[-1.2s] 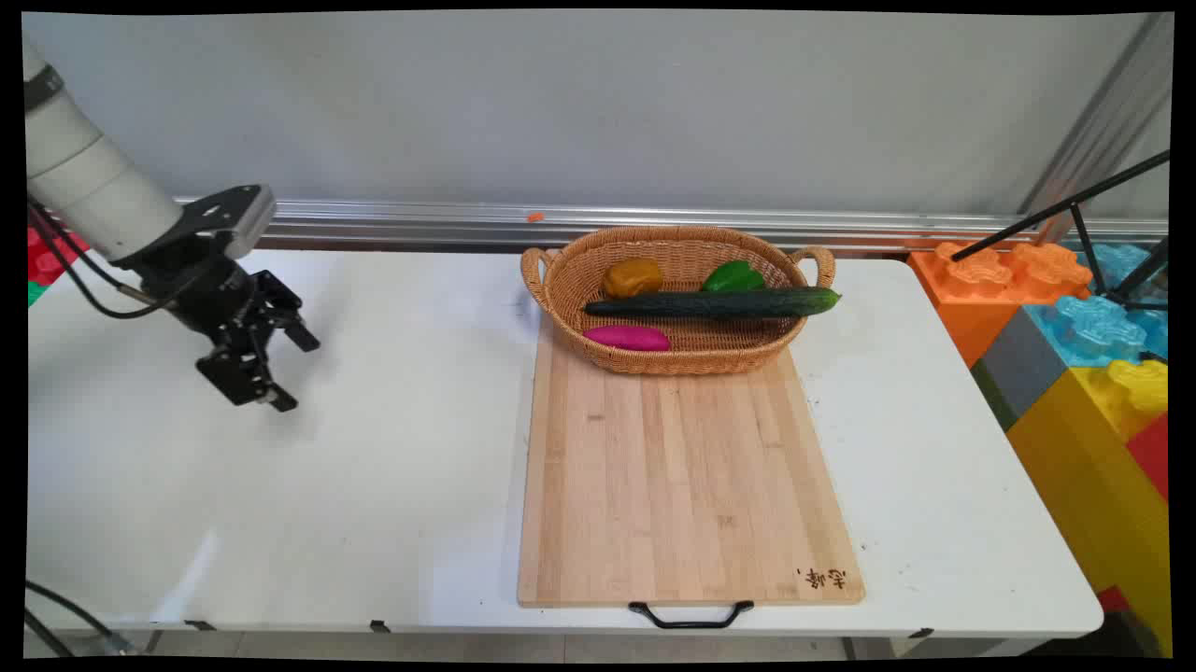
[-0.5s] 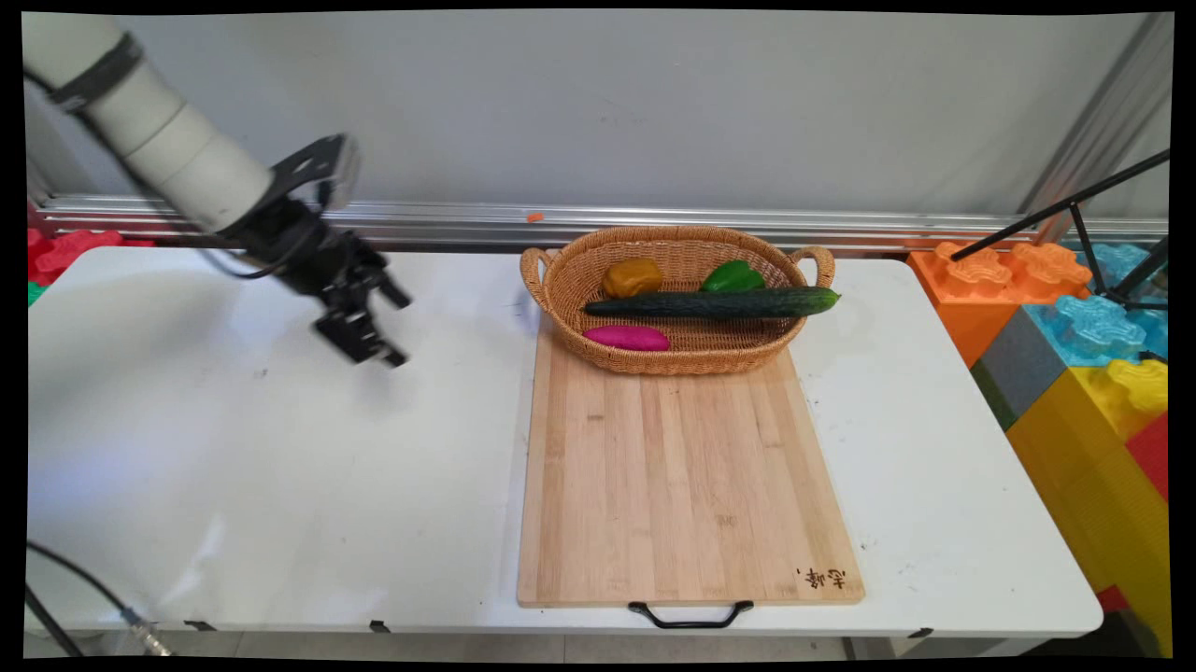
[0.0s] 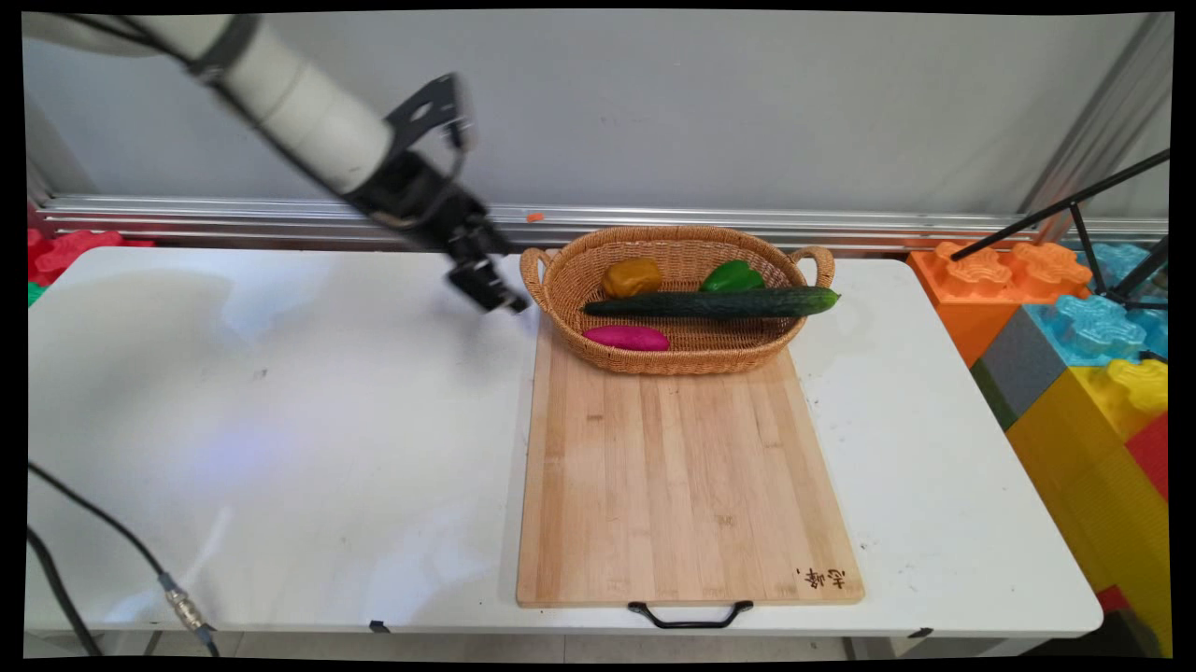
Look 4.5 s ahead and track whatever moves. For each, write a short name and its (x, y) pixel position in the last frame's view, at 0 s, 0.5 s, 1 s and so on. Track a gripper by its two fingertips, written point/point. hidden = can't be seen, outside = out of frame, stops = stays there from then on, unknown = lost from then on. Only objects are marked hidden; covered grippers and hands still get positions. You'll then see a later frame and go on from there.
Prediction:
yellow-brown potato: (632, 278) (632, 278) (632, 278) (632, 278) (632, 278) (632, 280) (630, 277) (647, 291) (670, 311) (694, 331)
black robot gripper: (521, 306)/(508, 252) (607, 266)/(584, 219) (646, 268)/(615, 224) (657, 283)/(623, 241) (659, 293)/(627, 253) (661, 295)/(632, 260) (657, 288)/(635, 261) (673, 302)/(652, 275) (696, 325)/(675, 294) (720, 348)/(697, 312)

